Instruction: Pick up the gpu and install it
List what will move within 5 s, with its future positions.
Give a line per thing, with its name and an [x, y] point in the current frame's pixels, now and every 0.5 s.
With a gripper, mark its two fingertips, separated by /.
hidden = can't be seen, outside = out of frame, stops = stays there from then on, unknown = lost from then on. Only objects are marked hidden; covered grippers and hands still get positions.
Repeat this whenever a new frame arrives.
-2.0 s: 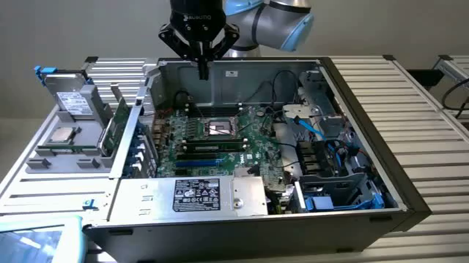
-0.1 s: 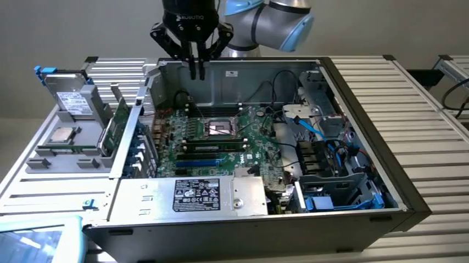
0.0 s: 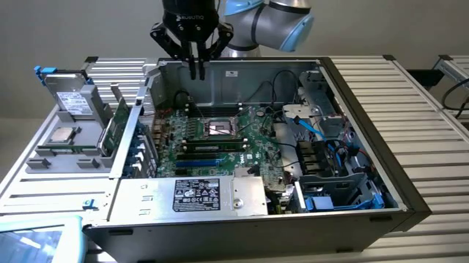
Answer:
gripper: [198, 77]/[193, 77] [194, 76]/[176, 76] [183, 76]/[162, 76] [171, 76]/[149, 76] [159, 76]/[137, 76] [147, 76]/[125, 76] [135, 76]/[113, 76] [123, 76]/[102, 76] [111, 76]/[90, 76] [99, 76]/[78, 76] [89, 77]/[68, 76]

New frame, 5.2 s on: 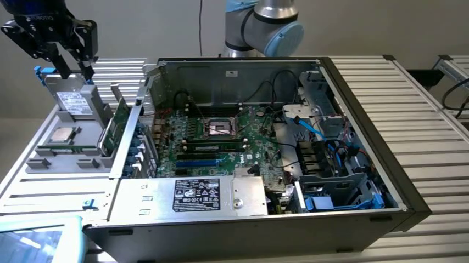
gripper: [89, 77]/[68, 76] [89, 76]/[68, 76] [89, 77]/[68, 76] [90, 78]/[69, 78] [92, 82]/[71, 82] [94, 86]/[73, 86] [96, 90]/[75, 90] [97, 93]/[77, 93] [99, 97]/[79, 97] [101, 101]/[82, 100] [104, 104]/[85, 103]

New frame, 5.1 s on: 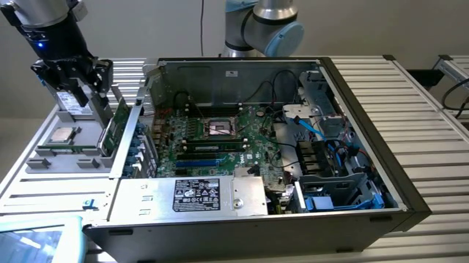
gripper: [104, 105]/[85, 104] [107, 108]/[89, 107] [110, 111]/[92, 110] [112, 114]/[94, 113] [113, 117]/[95, 116] [114, 120]/[97, 119] [116, 123]/[99, 122] [117, 126]/[100, 125] [118, 129]/[102, 128] stops

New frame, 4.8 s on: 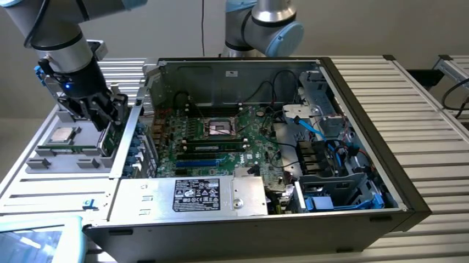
green graphics card: [115, 127] [115, 127] [115, 128] [115, 128] [115, 128] [115, 128] [113, 125] [111, 119] [107, 114] [104, 109] [101, 103]
gripper: [119, 130]/[102, 129] [119, 130]/[102, 129] [119, 132]/[103, 131] [119, 132]/[103, 131] [117, 132]/[106, 131] [115, 132]/[108, 131] [115, 131]/[107, 130] [112, 124]/[104, 123] [108, 117]/[100, 116] [105, 110]/[96, 110] [102, 104]/[94, 104]

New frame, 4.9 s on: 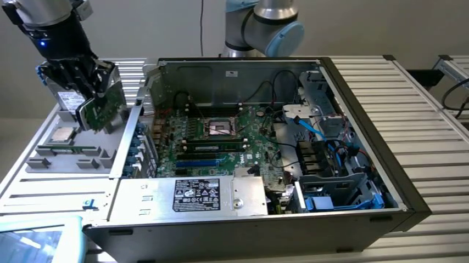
green graphics card: [102, 104] [98, 97] [95, 89] [91, 80] [88, 73] [85, 66] [83, 59] [80, 53] [78, 49] stops
gripper: [103, 106]/[94, 105] [100, 98]/[91, 97] [96, 89]/[86, 88] [91, 79]/[82, 79] [88, 70]/[78, 70] [86, 62]/[76, 62] [84, 56]/[74, 56] [82, 48]/[72, 48] [81, 44]/[70, 43] stops

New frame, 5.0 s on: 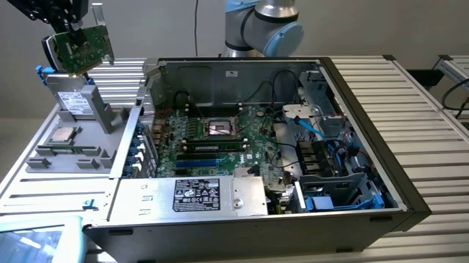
green graphics card: [78, 49] [78, 48] [78, 48] [77, 47] [77, 47] [76, 46] [76, 46] [75, 44] [73, 42] [72, 40] [71, 39]
gripper: [81, 43]/[70, 43] [81, 43]/[70, 43] [81, 43]/[70, 43] [80, 42]/[69, 43] [80, 42]/[68, 43] [79, 41]/[67, 43] [78, 40]/[67, 43] [77, 39]/[66, 42] [76, 38]/[65, 41] stops

